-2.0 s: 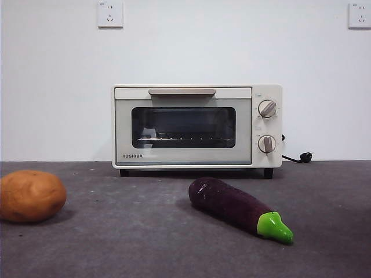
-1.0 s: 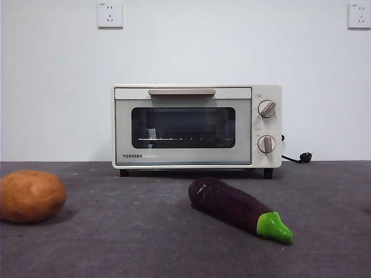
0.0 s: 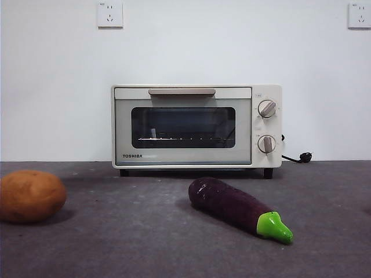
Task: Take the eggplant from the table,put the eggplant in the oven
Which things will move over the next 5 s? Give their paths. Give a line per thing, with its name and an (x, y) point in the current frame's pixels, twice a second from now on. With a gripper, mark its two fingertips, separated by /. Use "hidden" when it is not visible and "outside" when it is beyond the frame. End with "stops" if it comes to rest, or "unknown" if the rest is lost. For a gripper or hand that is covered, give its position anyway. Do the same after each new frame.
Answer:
left gripper: outside outside outside outside outside outside outside (159, 56)/(161, 53) (168, 81)/(170, 78) (171, 88)/(174, 86) (183, 89)/(185, 87)

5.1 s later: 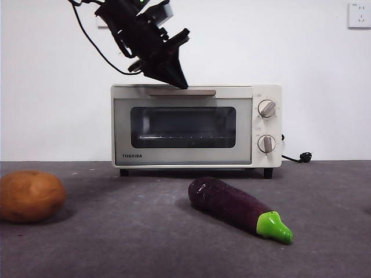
oven door with glass window: (183, 126) (183, 127) (183, 131) (183, 148) (183, 170) stops
left gripper: (185, 89)/(188, 87) (199, 95)/(202, 92) (208, 101)/(211, 98) (211, 102)/(214, 100) (208, 100)/(211, 97) outside outside outside outside outside outside
right gripper: outside outside outside outside outside outside outside outside (238, 96)/(292, 116) (218, 158)/(276, 170) (221, 208)/(279, 211)

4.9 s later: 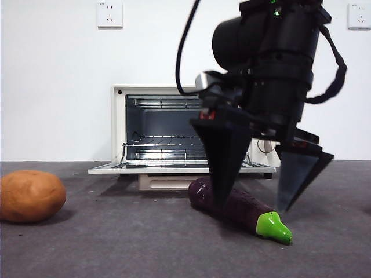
purple eggplant: (237, 209) (237, 209) (236, 210) (234, 203) (212, 118) (206, 107) (203, 110) (201, 120) (205, 124) (210, 124) (209, 133)
right gripper: (219, 207)/(282, 211) (229, 209)/(264, 209) (247, 220)/(267, 215) (245, 212)/(265, 206) (223, 122)/(243, 120) (212, 109)/(232, 113) (205, 112)/(221, 117) (200, 121)/(213, 127) (202, 124)/(213, 131) (203, 124)/(216, 132) (200, 123)/(220, 134)

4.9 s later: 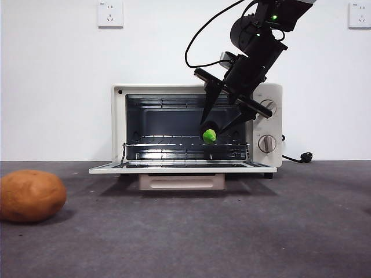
right gripper: (201, 124)/(219, 134) (197, 122)/(223, 135) (195, 110)/(221, 123) (198, 75)/(224, 88) (197, 0)/(223, 13) outside outside outside outside outside outside

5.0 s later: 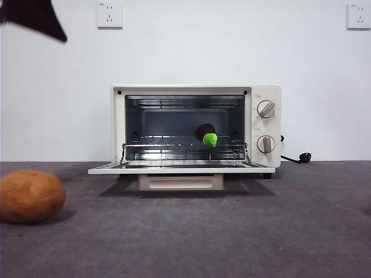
oven door with glass window: (183, 170) (183, 170) (183, 169) (185, 163) (186, 153) (185, 134) (184, 126) stops
left gripper: (64, 42)/(67, 39) (70, 116)/(73, 113) (80, 178)/(83, 174) (99, 177)/(101, 173) (115, 170)/(117, 166) (123, 137)/(124, 133) (128, 121)/(129, 118) (127, 100)/(128, 97) (125, 81)/(126, 78) outside outside

